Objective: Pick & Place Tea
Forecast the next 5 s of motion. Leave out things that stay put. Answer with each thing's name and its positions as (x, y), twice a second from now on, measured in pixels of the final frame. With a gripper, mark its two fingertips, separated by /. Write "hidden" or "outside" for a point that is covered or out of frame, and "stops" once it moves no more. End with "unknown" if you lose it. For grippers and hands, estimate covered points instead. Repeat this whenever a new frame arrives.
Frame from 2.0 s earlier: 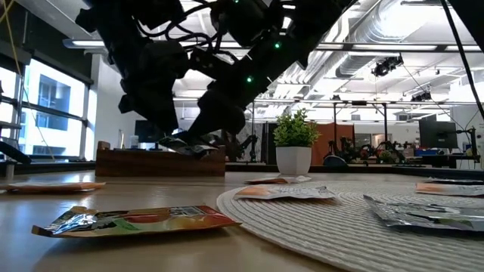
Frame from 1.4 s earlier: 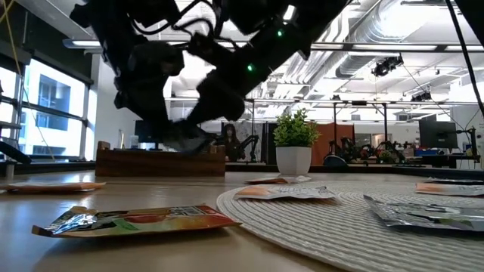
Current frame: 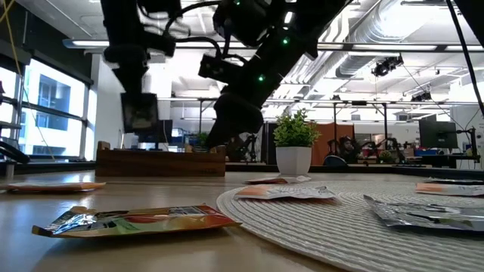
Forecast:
dark green tea packet: (140, 113) (123, 137) (126, 147) hidden hidden hidden hidden hidden hidden hidden hidden
dark green tea packet: (456, 181) (456, 181) (456, 181) (456, 181) (456, 181) (456, 181) (456, 181) (459, 180) (443, 177) (363, 166) (242, 146)
robot's left gripper: (138, 107)/(138, 107) (125, 131)/(125, 131) (128, 141)/(127, 142) (127, 130)/(126, 133) (165, 121)/(160, 116) (170, 117)/(167, 116) (176, 115)/(174, 115) (176, 115)/(173, 114) (177, 115)/(173, 114) (162, 119)/(162, 118) (124, 96)/(126, 96)
robot's right gripper: (207, 146)/(209, 141) (207, 147)/(210, 142) (207, 147)/(209, 142) (207, 147)/(209, 142) (264, 129)/(262, 124) (418, 114)/(406, 116) (462, 158)/(438, 155) (462, 186)/(440, 183) (433, 183)/(432, 183) (318, 157)/(318, 157) (199, 128)/(199, 128)

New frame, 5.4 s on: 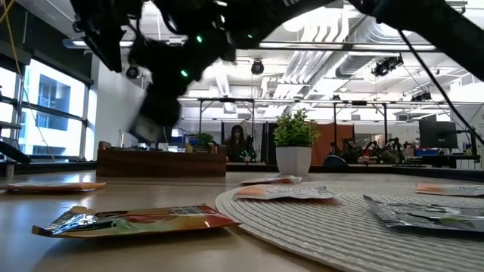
dark green tea packet: (146, 129) (137, 134) (129, 138) (129, 142) hidden hidden hidden hidden hidden hidden hidden
robot's left gripper: (115, 71)/(121, 72) (109, 70)/(114, 71) (108, 70)/(113, 72) (108, 70)/(113, 72) (108, 70)/(113, 72) (108, 71)/(113, 72) (104, 92)/(102, 84) (31, 61)/outside outside outside outside
robot's right gripper: (142, 105)/(142, 105) (129, 130)/(129, 130) (128, 122)/(128, 122) (131, 121)/(131, 121) (127, 126)/(128, 123) (130, 119)/(134, 111) (183, 65)/(184, 60) (215, 78)/(215, 78) (70, 36)/(70, 36) outside outside

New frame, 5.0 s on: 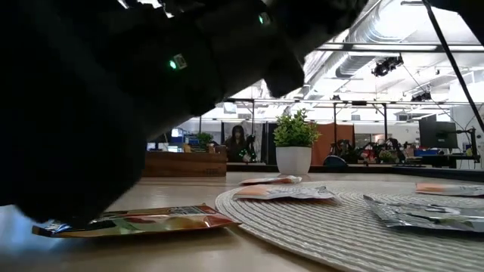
dark green tea packet: hidden (39, 198) (44, 196) (39, 197) (34, 200) (28, 202) (19, 203) (37, 201) (50, 201) (57, 202) (57, 202)
red and yellow foil tea packet: (135, 221) (135, 221) (135, 221) (135, 221) (135, 221) (135, 221) (137, 221) (137, 221) (140, 221) (143, 220) (145, 220)
robot's left gripper: outside outside outside outside/(3, 173) outside outside outside outside outside outside outside
robot's right gripper: outside (86, 206)/(86, 206) (60, 195)/(60, 195) (42, 192)/(42, 192) (106, 183)/(106, 183) (112, 199)/(112, 199) (50, 204)/(50, 204) (35, 197)/(35, 197) (57, 145)/(57, 145) (119, 194)/(119, 194) (121, 202)/(121, 202)

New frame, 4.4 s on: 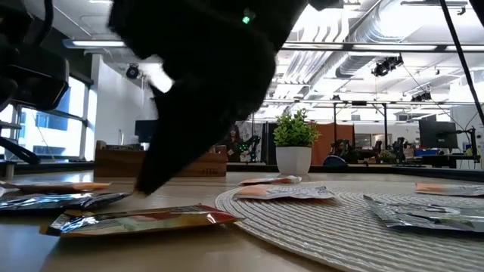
dark green tea packet: (57, 202) (57, 202) (56, 203) (57, 203) (59, 203) (61, 203) (70, 183) (90, 132) (114, 121) (121, 140) (122, 152)
robot's left gripper: outside outside outside outside (28, 200)/(38, 179) (34, 199)/(35, 195) (65, 179)/(65, 179) (83, 91)/(83, 91) (118, 101)/(118, 101) (120, 124)/(120, 124) (122, 133)/(124, 137)
robot's right gripper: (139, 193)/(139, 193) (118, 200)/(118, 200) (130, 210)/(130, 210) (130, 212)/(130, 212) (91, 216)/(91, 216) (100, 225)/(100, 225) (149, 195)/(149, 195) (246, 97)/(246, 97) (264, 133)/(264, 133) (295, 92)/(295, 92) (336, 71)/(336, 71)

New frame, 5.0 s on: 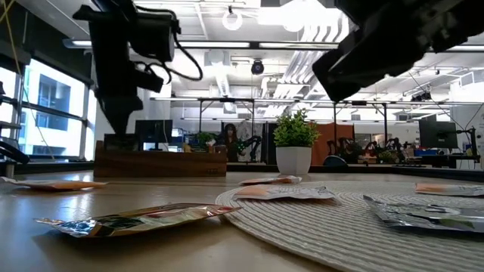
dark green tea packet: (433, 215) (433, 215) (433, 215) (430, 212) (425, 207) (306, 156) (159, 95) (123, 129) (124, 139) (124, 137) (124, 149)
orange and white tea packet: (271, 181) (271, 181) (271, 181) (273, 181) (275, 181) (279, 180) stops
round woven placemat: (393, 215) (393, 215) (393, 215) (396, 215) (403, 214) (408, 213) (411, 212) stops
robot's left gripper: (122, 133)/(124, 137) (149, 96)/(154, 100) (161, 86)/(168, 88) (161, 88)/(167, 88) (161, 88)/(167, 89) (160, 73)/(166, 73) (158, 56)/(164, 56) stops
robot's right gripper: (336, 71)/(336, 71) (349, 29)/(339, 34) (421, 148)/(355, 157) (405, 248)/(353, 236) (374, 242)/(368, 241) (219, 48)/(219, 48) (160, 82)/(160, 82) (125, 112)/(125, 111) (128, 126)/(128, 126) (124, 121)/(124, 120) (120, 126)/(124, 120)

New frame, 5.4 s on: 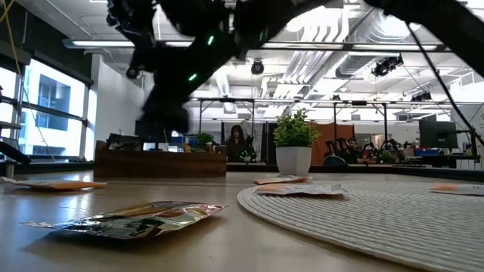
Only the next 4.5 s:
orange and white tea packet: (282, 180) (282, 180) (282, 180) (282, 180) (268, 181) (262, 181) (262, 181) (259, 181) (242, 175) (185, 129)
robot's left gripper: (152, 57)/(156, 55) (139, 44)/(144, 43) (136, 41)/(141, 38) stops
robot's right gripper: (143, 116)/(145, 107) (289, 56)/(287, 51) (318, 87)/(323, 91) (309, 168)/(315, 171) (284, 178)/(289, 179) (265, 155)/(270, 158) (276, 170)/(283, 173) (283, 197)/(290, 194) (254, 169)/(254, 169) (182, 77)/(182, 77)

